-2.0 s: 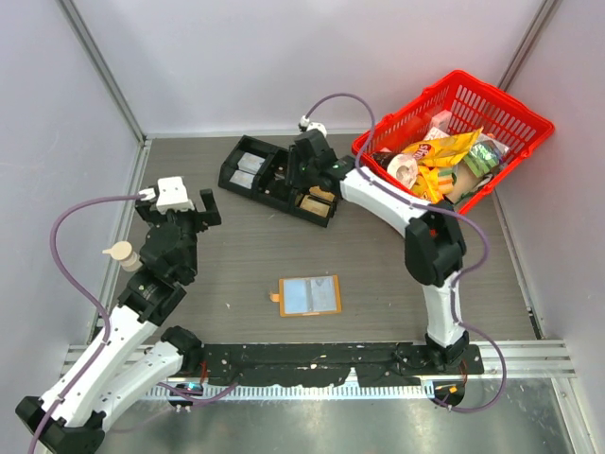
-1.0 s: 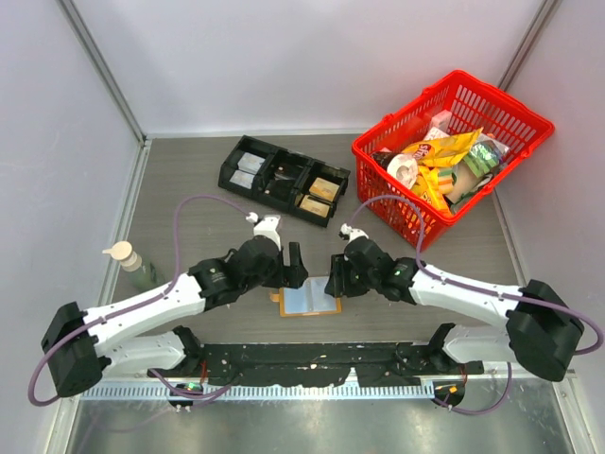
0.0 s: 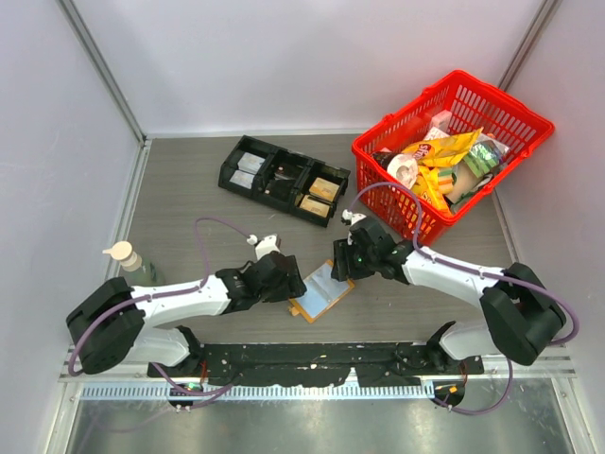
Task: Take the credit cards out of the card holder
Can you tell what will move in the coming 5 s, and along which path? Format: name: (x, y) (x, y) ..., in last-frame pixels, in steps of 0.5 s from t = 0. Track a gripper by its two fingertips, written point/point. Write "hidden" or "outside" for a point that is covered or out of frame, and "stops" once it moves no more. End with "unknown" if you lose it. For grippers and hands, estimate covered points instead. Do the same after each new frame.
orange card holder: (321, 290) (325, 290) (326, 291) (327, 291) (327, 291) (327, 291) (328, 289) (310, 285) (308, 285) stops
silver credit card: (333, 282) (336, 283) (338, 283) (338, 285) (339, 285) (339, 284) (338, 280) (323, 283) (322, 283) stops
robot's left gripper: (284, 291)/(305, 287) (290, 292)/(302, 290) (292, 287)/(303, 285) (292, 286)/(303, 285) (277, 286)/(295, 281) (283, 275)/(302, 269) (317, 286)/(328, 284) (297, 278)/(305, 277) (297, 274)/(310, 271) (301, 282)/(313, 279) (305, 282)/(316, 278)
robot's right gripper: (333, 275)/(348, 272) (333, 285)/(346, 280) (336, 284)/(350, 279) (332, 290)/(339, 287) (302, 311)/(311, 304) (330, 270)/(342, 266) (345, 282)/(354, 280) (336, 287)/(344, 286) (329, 274)/(334, 273) (330, 281)/(332, 281) (327, 281)/(328, 281)

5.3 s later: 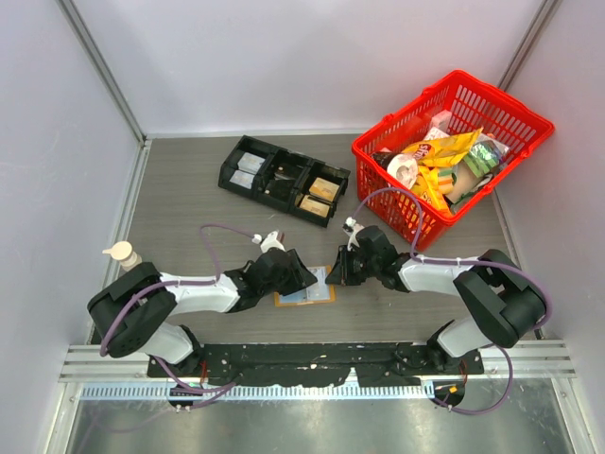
silver credit card: (318, 284) (318, 283) (317, 283) (314, 284) (309, 286) (294, 286) (292, 279) (297, 274) (301, 275) (295, 257) (275, 222)
robot's left gripper: (306, 283)/(316, 279) (310, 278)/(314, 276) (316, 280)/(320, 278) (311, 282)/(311, 282) (304, 285)/(304, 285) (293, 286)/(293, 286) (284, 267)/(284, 267) (295, 277)/(295, 277) (297, 283)/(297, 283) (268, 229)/(285, 253) (175, 201)/(215, 200)
robot's right gripper: (327, 281)/(328, 281) (326, 281)/(327, 281) (326, 281)/(328, 281) (325, 281)/(326, 281) (324, 281)/(325, 281) (329, 284)/(331, 284) (326, 259)/(335, 254) (319, 272)/(322, 252) (306, 279)/(305, 273) (296, 254)/(296, 254) (276, 185)/(276, 185)

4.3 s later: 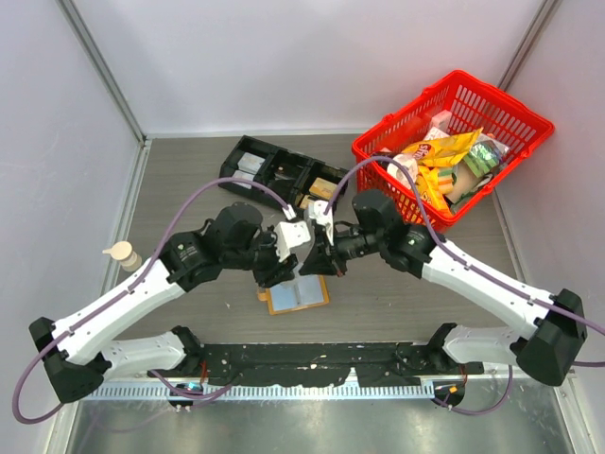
silver credit card: (302, 269) (281, 233) (261, 197) (245, 167) (246, 163) stops
robot's left gripper: (289, 261)/(294, 276) (194, 196)/(233, 201) (151, 203)/(192, 193) (150, 203)/(191, 193) (150, 203)/(190, 193) (155, 202)/(195, 193) (199, 196)/(235, 192) (263, 261)/(288, 258) (271, 293)/(285, 291) (272, 299)/(282, 298) (273, 299)/(283, 297)
robot's right gripper: (300, 270)/(300, 270) (289, 208)/(289, 208) (261, 165)/(261, 165) (247, 170)/(247, 170) (242, 166)/(249, 167) (252, 162)/(270, 161) (290, 205)/(311, 202) (312, 267)/(326, 265) (313, 281)/(321, 280) (313, 283)/(318, 282) (305, 281)/(312, 280)

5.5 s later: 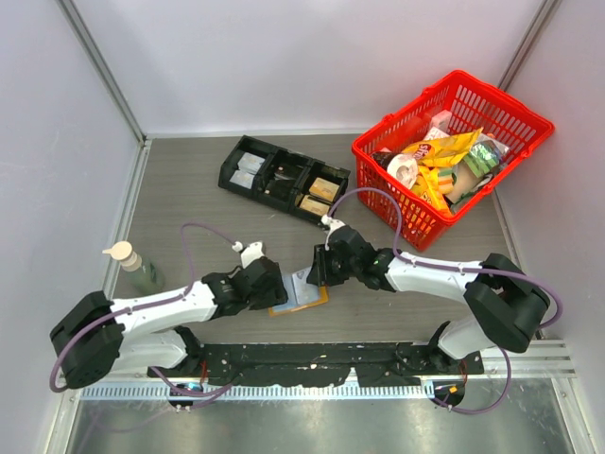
silver credit card: (306, 286) (308, 288) (308, 288) (311, 288) (315, 287) (319, 286) (314, 284) stops
robot's left gripper: (269, 299)/(287, 295) (265, 280)/(285, 272) (272, 286)/(294, 280) (267, 298)/(284, 294) (272, 296)/(286, 293) (276, 295)/(290, 292) (266, 298)/(288, 291) (274, 276)/(292, 269) (293, 290)/(301, 285) (294, 289)/(303, 284) (300, 288)/(309, 283)
robot's right gripper: (308, 280)/(315, 279) (314, 273)/(321, 271) (310, 275)/(317, 273) (313, 282)/(320, 281) (311, 282)/(318, 281) (304, 279)/(309, 278) (312, 279)/(312, 279) (316, 279)/(317, 278) (323, 277)/(330, 276) (319, 275)/(323, 274) (319, 283)/(322, 282)

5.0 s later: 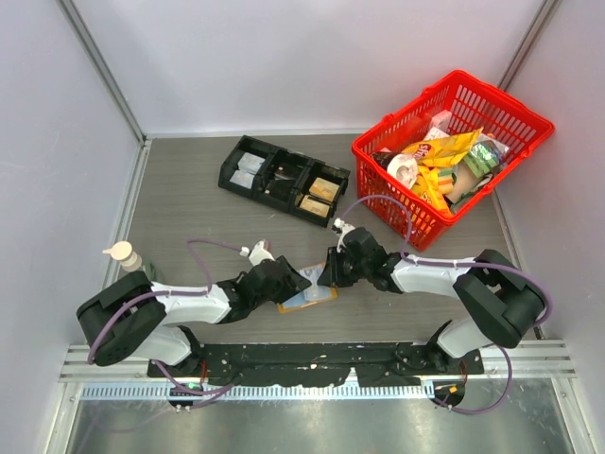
silver credit card: (315, 283) (315, 283) (315, 283) (313, 283) (301, 288) (298, 289) (300, 289) (299, 291) (294, 292) (298, 291) (302, 291)
robot's left gripper: (301, 288)/(309, 282) (303, 286)/(312, 281) (306, 287)/(310, 285) (310, 286)/(310, 286) (298, 290)/(298, 290) (297, 292)/(297, 292) (301, 291)/(301, 291) (297, 293)/(297, 293) (292, 294)/(292, 294) (303, 292)/(303, 292) (302, 294)/(303, 292)
robot's right gripper: (318, 283)/(321, 282) (318, 282)/(321, 282) (318, 281)/(321, 281) (318, 280)/(320, 280) (317, 280)/(319, 280) (316, 276)/(319, 276) (307, 280)/(309, 281) (311, 285)/(312, 285) (311, 285)/(312, 285) (311, 279)/(311, 279) (314, 284)/(314, 284)

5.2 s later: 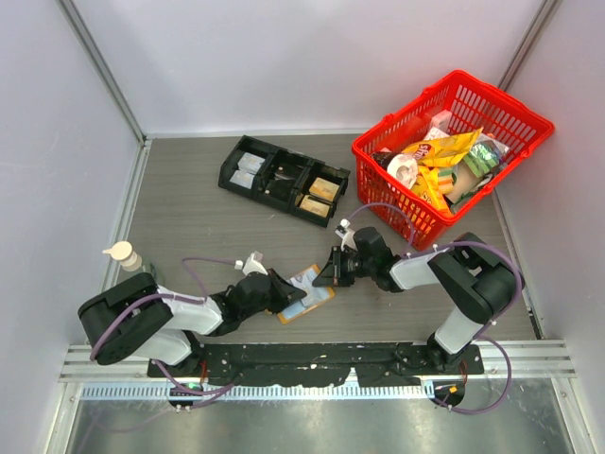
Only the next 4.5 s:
silver credit card: (303, 290) (303, 290) (301, 292) (294, 293) (287, 291) (294, 285) (304, 285) (309, 275) (315, 247) (321, 226)
robot's left gripper: (303, 294)/(305, 292) (303, 295)/(305, 293) (301, 294)/(301, 294) (293, 296)/(293, 296) (283, 297)/(283, 297) (291, 290)/(291, 290) (302, 296)/(302, 296) (292, 276)/(305, 291) (276, 249)/(298, 255) (297, 236)/(310, 238)
robot's right gripper: (314, 284)/(314, 284) (314, 284)/(315, 284) (314, 284)/(315, 284) (314, 283)/(315, 284) (319, 276)/(324, 275) (306, 272)/(312, 263) (311, 286)/(311, 274) (311, 285)/(311, 285) (317, 237)/(317, 237) (324, 223)/(324, 223)

